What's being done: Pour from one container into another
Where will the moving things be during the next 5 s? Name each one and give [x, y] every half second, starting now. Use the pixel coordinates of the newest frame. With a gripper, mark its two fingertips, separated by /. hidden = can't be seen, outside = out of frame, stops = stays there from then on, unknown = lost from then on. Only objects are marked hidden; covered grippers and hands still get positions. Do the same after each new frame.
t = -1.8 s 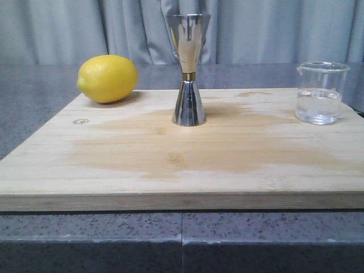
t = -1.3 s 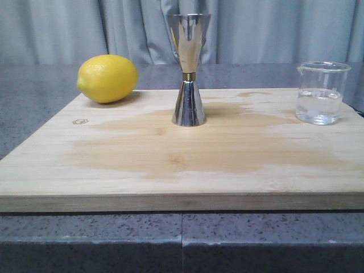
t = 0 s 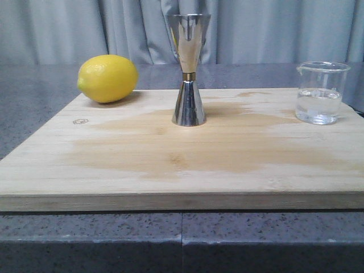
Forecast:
robot's left gripper: outside outside outside outside outside [147, 52]/[158, 52] [192, 80]/[205, 84] [198, 80]/[212, 83] [202, 74]/[214, 80] [209, 81]/[222, 85] [207, 71]/[217, 74]

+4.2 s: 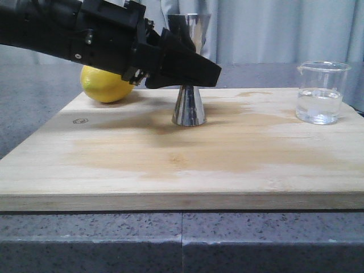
steel double-cone jigger: [189, 70] [189, 70] [189, 70] [189, 69] [191, 65] [193, 60] [195, 55] stops
robot's left gripper: [204, 71]/[218, 76] [211, 78]/[223, 82] [207, 75]/[217, 78] [209, 77]/[213, 79] [214, 67]/[217, 68] [216, 60]/[219, 61] stops
robot's right gripper: outside outside outside outside outside outside [353, 15]/outside [329, 70]/outside [295, 94]/[347, 89] [289, 100]/[329, 97] [293, 95]/[323, 92]

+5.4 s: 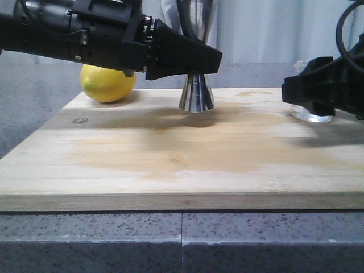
small clear glass beaker: [316, 90] [295, 38] [286, 0] hidden hidden [246, 0] [247, 0] [245, 0] [244, 0] [247, 0] [243, 0]
robot's right gripper: [289, 93]/[318, 90] [270, 46]/[297, 40] outside outside outside outside [241, 2]/outside [235, 5]/outside [234, 13]/outside [236, 10]/outside [235, 8]/outside

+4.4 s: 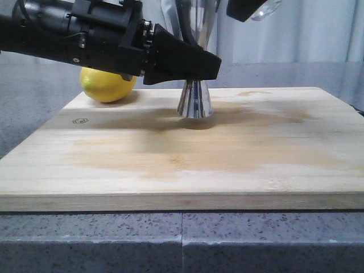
small clear glass beaker: [248, 0] [244, 0] [240, 0] [240, 0] hidden hidden hidden hidden hidden hidden hidden
robot's right gripper: [239, 11]/outside [238, 8]/outside [236, 5]/outside [238, 3]/outside outside outside outside outside [228, 2]/outside outside outside

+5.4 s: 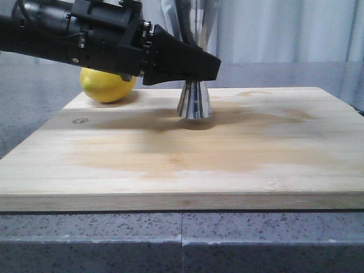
small clear glass beaker: hidden hidden [324, 30] [337, 61] [340, 78] [332, 87] [331, 89] stops
robot's right gripper: outside outside [298, 38]/[325, 30] [311, 67]/[340, 62] [315, 82]/[346, 79] [306, 93]/[335, 89] [298, 93]/[339, 86] [309, 59]/[357, 54] outside stops

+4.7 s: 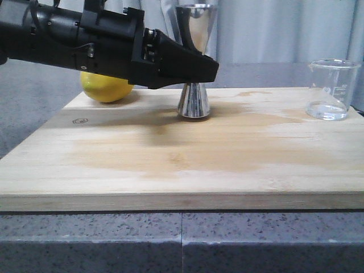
robot's left gripper: [213, 68]/[216, 71] [213, 75]/[216, 78] [215, 74]/[218, 77] [213, 71]/[221, 79] [191, 67]/[199, 72] [119, 50]/[126, 51] outside outside stops

